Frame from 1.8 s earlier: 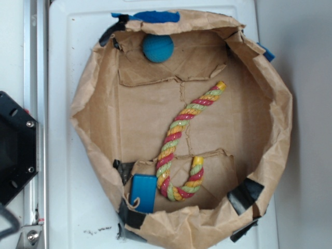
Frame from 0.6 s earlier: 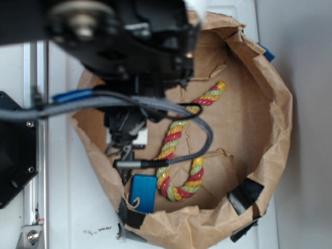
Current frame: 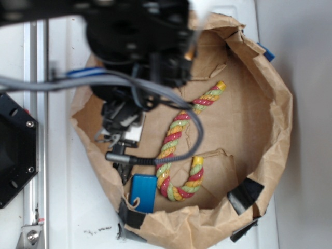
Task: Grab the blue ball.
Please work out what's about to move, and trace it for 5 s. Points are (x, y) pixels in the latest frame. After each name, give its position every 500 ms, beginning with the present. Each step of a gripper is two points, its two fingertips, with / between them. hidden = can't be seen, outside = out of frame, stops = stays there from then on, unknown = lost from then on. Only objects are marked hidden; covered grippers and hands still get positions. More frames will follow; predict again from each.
robot's right gripper: (152, 66)/(135, 129) (134, 80)/(159, 140) (152, 92)/(198, 133) (152, 91)/(198, 131) (150, 99)/(205, 128) (141, 104)/(198, 116) (123, 101)/(178, 110) (123, 100)/(178, 110) (132, 104)/(185, 110) (126, 111)/(178, 115) (121, 125)/(177, 127)

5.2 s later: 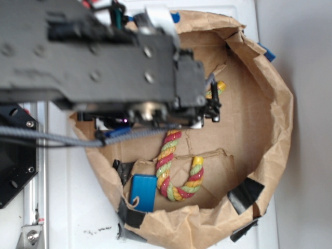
robot's right gripper: (122, 123)/(179, 123) (133, 119)/(188, 116) (140, 109)/(193, 105) (152, 87)/(201, 81) (163, 72)/(211, 69) (154, 71)/(202, 72) (140, 79)/(187, 82) (140, 79)/(187, 78) (136, 80)/(182, 75) (128, 81)/(175, 74) (125, 80)/(171, 71)

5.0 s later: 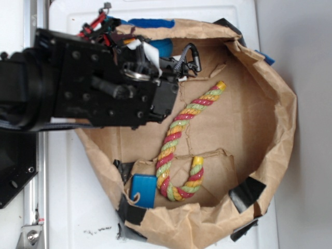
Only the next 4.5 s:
robot's right gripper: (125, 80)/(171, 71) (134, 72)/(178, 62) (140, 73)/(184, 62) (140, 71)/(183, 61) (142, 67)/(179, 61) (149, 64)/(169, 60) (155, 63)/(168, 60) (175, 78)/(187, 78) (180, 123)/(193, 129) (151, 149)/(166, 157)

